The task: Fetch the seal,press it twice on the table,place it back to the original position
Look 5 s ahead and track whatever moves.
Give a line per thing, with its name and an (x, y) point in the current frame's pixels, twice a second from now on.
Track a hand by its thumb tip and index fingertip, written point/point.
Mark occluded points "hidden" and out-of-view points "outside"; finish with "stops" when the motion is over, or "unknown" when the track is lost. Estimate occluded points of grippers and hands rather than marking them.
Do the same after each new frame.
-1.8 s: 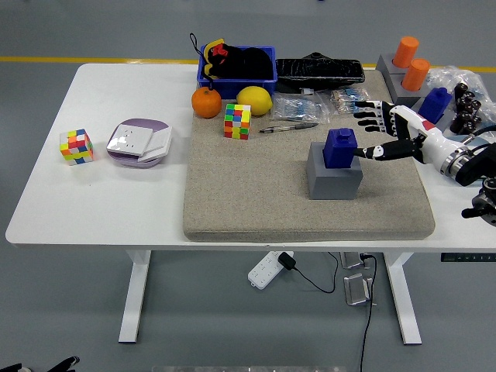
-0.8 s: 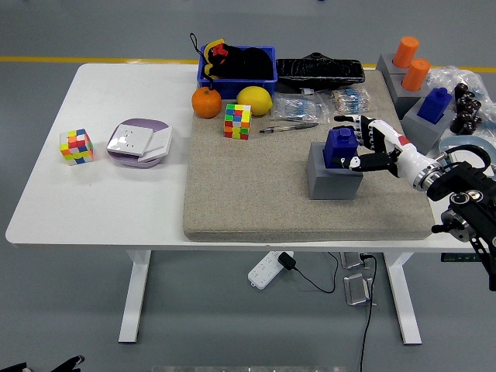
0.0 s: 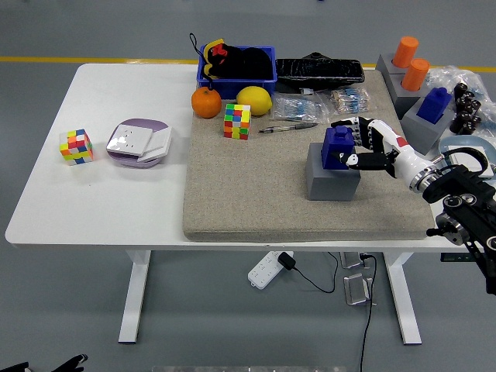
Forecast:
blue block seal: (338, 150) (350, 108) (394, 129) (394, 168) (391, 184) (387, 166) (369, 131) (341, 130) (333, 140) (334, 144) (333, 146)
right robot hand: (332, 156)/(332, 125) (345, 114)/(350, 78) (387, 135)/(391, 103) (388, 171)/(391, 143) (386, 188)/(388, 160) (382, 170)/(385, 141) (363, 136)/(365, 104) (335, 135)/(336, 103) (327, 146)/(326, 114) (327, 150)/(325, 119) (326, 150)/(324, 120)

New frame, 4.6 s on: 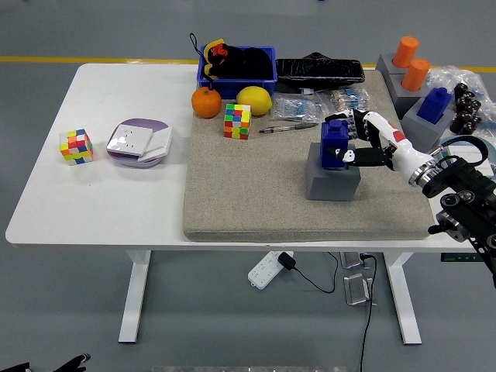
right robot hand: (327, 150)/(325, 119) (326, 150)/(324, 120) (329, 152)/(326, 122) (330, 153)/(328, 123) (328, 155)/(325, 125) (325, 155)/(322, 125) (325, 156)/(323, 125) (329, 157)/(326, 127) (330, 157)/(328, 127) (329, 160)/(329, 129) (328, 165)/(329, 124)

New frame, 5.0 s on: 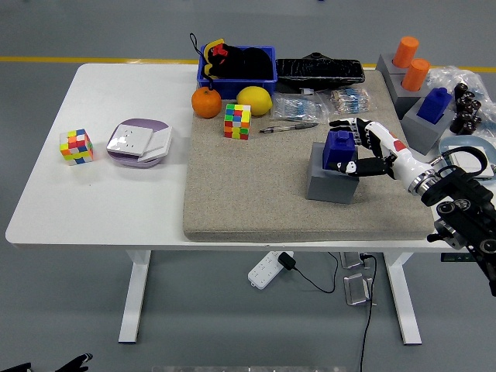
blue block seal: (339, 152) (338, 152) (339, 152) (350, 150) (344, 151) (337, 152) stops
right robot hand: (328, 165)/(329, 124) (325, 170)/(328, 126) (327, 167)/(329, 119) (341, 170)/(345, 124) (353, 167)/(362, 121) (390, 153)/(405, 108) (436, 138)/(456, 96) (469, 124)/(488, 86) (485, 117)/(494, 80) (492, 120)/(494, 83) outside

